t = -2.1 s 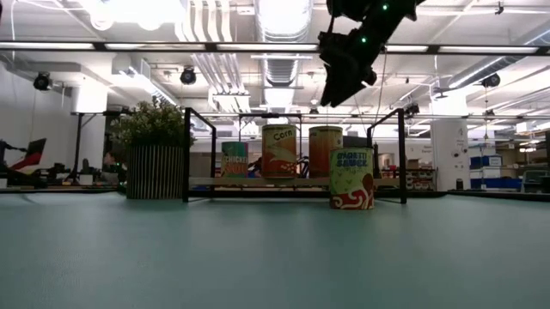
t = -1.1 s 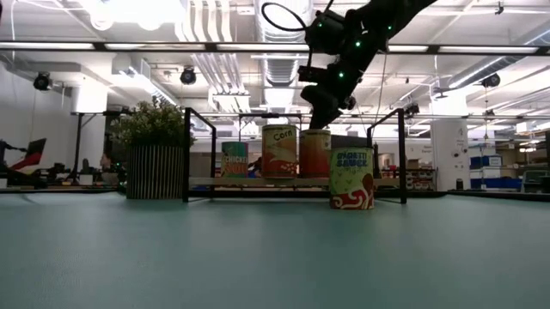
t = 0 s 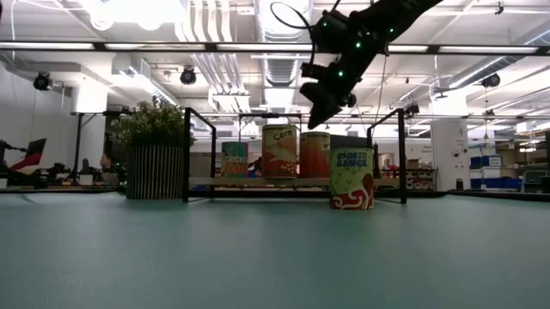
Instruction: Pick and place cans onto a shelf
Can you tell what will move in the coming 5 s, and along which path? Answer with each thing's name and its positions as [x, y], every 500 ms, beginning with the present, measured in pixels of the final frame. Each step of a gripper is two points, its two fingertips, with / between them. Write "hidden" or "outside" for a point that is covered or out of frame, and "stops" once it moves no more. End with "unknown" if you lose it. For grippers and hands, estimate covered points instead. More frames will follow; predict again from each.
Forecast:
robot's left gripper: outside outside outside outside outside outside outside [10, 58]/[10, 57] outside outside outside
robot's right gripper: [312, 125]/[312, 125] [322, 119]/[322, 119] [339, 131]/[339, 131] [336, 133]/[336, 133] [332, 129]/[332, 129] [327, 90]/[327, 91] [325, 30]/[325, 30] [336, 17]/[336, 17] [337, 23]/[337, 23] stops

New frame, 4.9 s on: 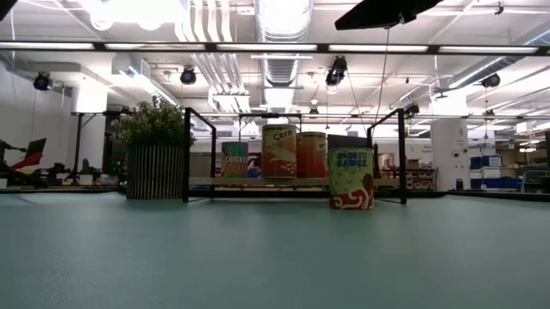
pineapple can: hidden hidden hidden hidden hidden [197, 21] [283, 46] [314, 89] [326, 126] [336, 141] [337, 145]
robot's left gripper: outside outside outside outside outside outside [284, 28]/[277, 21] [313, 74]/[320, 73] [318, 109]/[326, 112] [330, 123]/[339, 128] [334, 122]/[344, 127]
robot's right gripper: [338, 25]/[338, 25] [339, 27]/[339, 27] [340, 29]/[340, 29] [340, 29]/[340, 29] [340, 29]/[340, 29] [350, 28]/[350, 28] outside outside stops

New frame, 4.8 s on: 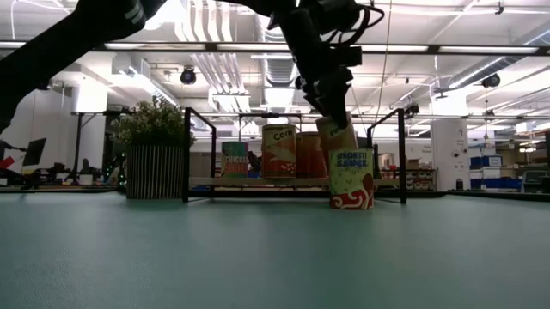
pineapple can: [339, 142] [335, 149] [334, 150] [334, 150] [334, 150] [334, 150] [330, 151] [326, 151] [323, 151] stops
robot's left gripper: [334, 120]/[344, 126] [334, 119]/[343, 126] [325, 62]/[334, 68] [286, 17]/[294, 20] outside outside stops
robot's right gripper: outside outside outside outside [371, 60]/[371, 60] [370, 110]/[370, 110] [352, 131]/[352, 131] [343, 123]/[343, 123] [352, 115]/[352, 115] [349, 125]/[349, 125] [342, 130]/[342, 130]

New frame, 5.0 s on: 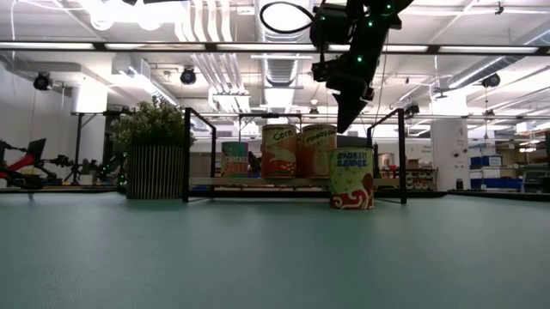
robot's right gripper: [342, 130]/[342, 130] [341, 129]/[341, 129] [338, 128]/[338, 128] [339, 123]/[339, 123] [332, 135]/[332, 135] [330, 134]/[330, 134] [330, 126]/[330, 126] [321, 67]/[321, 67] [327, 11]/[327, 11] [361, 49]/[361, 49] [367, 104]/[367, 104]

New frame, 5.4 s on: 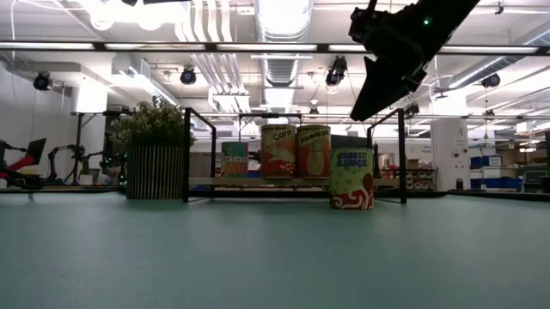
green spaghetti sauce can: [352, 179] [352, 179] [350, 179] [346, 178] [318, 138] [272, 106] [223, 125] [195, 167] [190, 183] [187, 185] [181, 168]
robot's left gripper: outside outside outside outside outside outside outside outside outside [175, 104]/[179, 100] [169, 164]/[179, 183]
robot's right gripper: [358, 116]/[363, 117] [349, 137]/[359, 131] [349, 152]/[361, 148] [349, 155]/[357, 155] [325, 113]/[332, 119] [269, 63]/[278, 70] [216, 94]/[225, 96] [204, 97]/[209, 101] [222, 92]/[224, 93] [298, 31]/[298, 32] [316, 18]/[316, 19]

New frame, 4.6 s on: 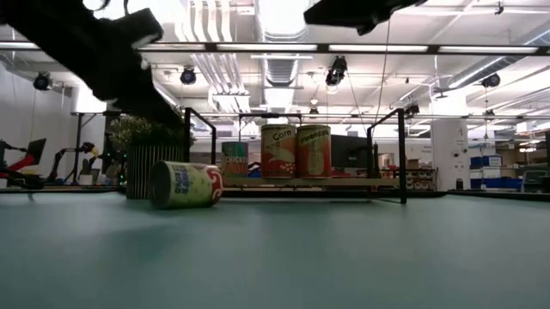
green spaghetti sauce can: [187, 185] [180, 164] [173, 144] [167, 124] [124, 144] [112, 158] [110, 169] [107, 174] stops
robot's left gripper: [175, 121]/[180, 124] [165, 173]/[174, 193] [157, 187]/[167, 203] [143, 122]/[148, 115] [117, 115]/[120, 98] [90, 149]/[94, 134] [92, 151]/[96, 134] [139, 104]/[124, 91] [134, 99]/[119, 97] [128, 133]/[118, 129] [123, 149]/[114, 146]
robot's right gripper: [306, 21]/[306, 23] [315, 18]/[315, 20] [313, 21]/[313, 22] [314, 21]/[314, 23] [318, 24]/[318, 25] [326, 20]/[325, 22] [327, 23]/[327, 24] [329, 28]/[329, 29] [326, 19]/[325, 20] stops

